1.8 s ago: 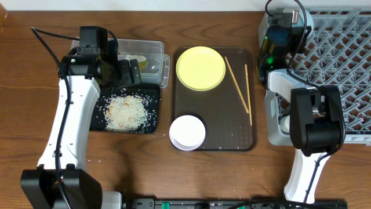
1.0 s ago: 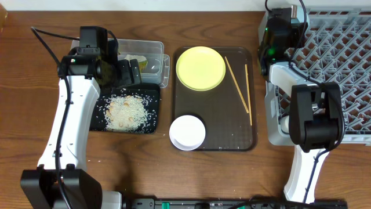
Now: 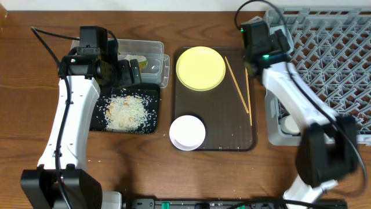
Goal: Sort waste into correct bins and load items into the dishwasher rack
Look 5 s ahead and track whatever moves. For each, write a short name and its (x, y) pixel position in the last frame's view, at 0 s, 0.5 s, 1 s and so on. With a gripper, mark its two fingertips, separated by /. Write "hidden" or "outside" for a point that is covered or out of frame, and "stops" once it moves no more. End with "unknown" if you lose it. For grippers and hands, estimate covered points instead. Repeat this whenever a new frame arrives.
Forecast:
pale pink bowl: (187, 132) (187, 132) (187, 131) (192, 128) hidden (308, 56) (305, 59) (300, 65) (294, 71) (289, 80) (286, 85)
robot's right gripper: (254, 52)/(281, 39) (195, 94)/(213, 88) (198, 129)/(208, 128) (204, 129)/(204, 129) (274, 76)/(274, 76) (315, 60)/(315, 60) (317, 61)/(317, 61) (308, 67)/(308, 67) (277, 69)/(291, 66) (232, 48)/(255, 42) (216, 71)/(229, 73)

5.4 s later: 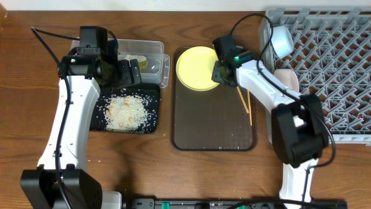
yellow plate: (201, 69) (201, 77) (261, 55) (315, 36) (332, 34) (318, 51) stops
robot's right gripper: (221, 76)/(230, 78) (226, 83)/(226, 83) (266, 46)/(266, 46) (355, 39)/(355, 39) (353, 25)/(353, 25) (331, 36)/(348, 30) (282, 22)/(318, 9) (222, 61)/(239, 54) (228, 89)/(236, 85) (230, 95)/(237, 92) (236, 85)/(245, 83)

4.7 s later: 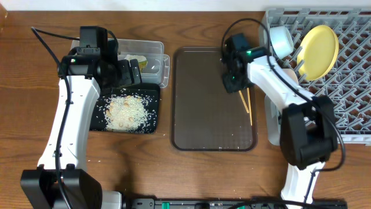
wooden chopstick: (237, 85) (236, 85) (235, 87) (255, 85) (315, 76) (327, 80) (311, 87) hidden hidden (304, 91) (304, 91)
robot's right gripper: (230, 88)/(241, 84) (236, 92)/(243, 90) (241, 99)/(241, 99) (249, 87)/(249, 87) (316, 92)/(316, 92) (331, 90)/(331, 90) (318, 97)/(325, 96) (285, 72)/(296, 71) (237, 71)/(250, 70) (237, 81)/(248, 80) (239, 81)/(250, 80)

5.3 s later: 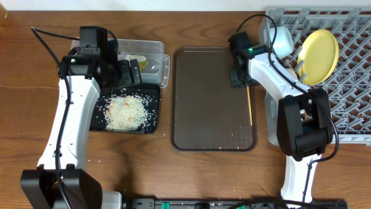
wooden chopstick: (248, 95) (246, 95) (241, 96) (242, 94) (244, 90) (287, 88) (332, 99) (324, 101) (313, 103) (308, 105) (308, 105)
robot's right gripper: (240, 82)/(251, 81) (239, 86)/(249, 85) (239, 93)/(241, 93) (240, 94)/(240, 94) (244, 85)/(244, 85) (288, 78)/(288, 78) (339, 88)/(339, 88) (330, 86)/(330, 86) (320, 87)/(333, 88) (299, 67)/(339, 65) (298, 76)/(339, 72)

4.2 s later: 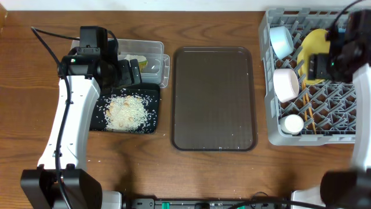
robot's left gripper: (112, 79)/(139, 74) (112, 79)/(139, 74) (112, 79)/(139, 74) (112, 79)/(139, 74) (112, 79)/(139, 74) (112, 79)/(139, 74) (112, 79)/(139, 74) (112, 79)/(139, 74) (92, 66)/(124, 62) (96, 105)/(127, 104) (98, 114)/(129, 113)
robot's right gripper: (307, 68)/(339, 70) (298, 71)/(339, 67) (299, 68)/(340, 64) (292, 77)/(331, 75) (278, 111)/(311, 111) (274, 119)/(305, 119) stops

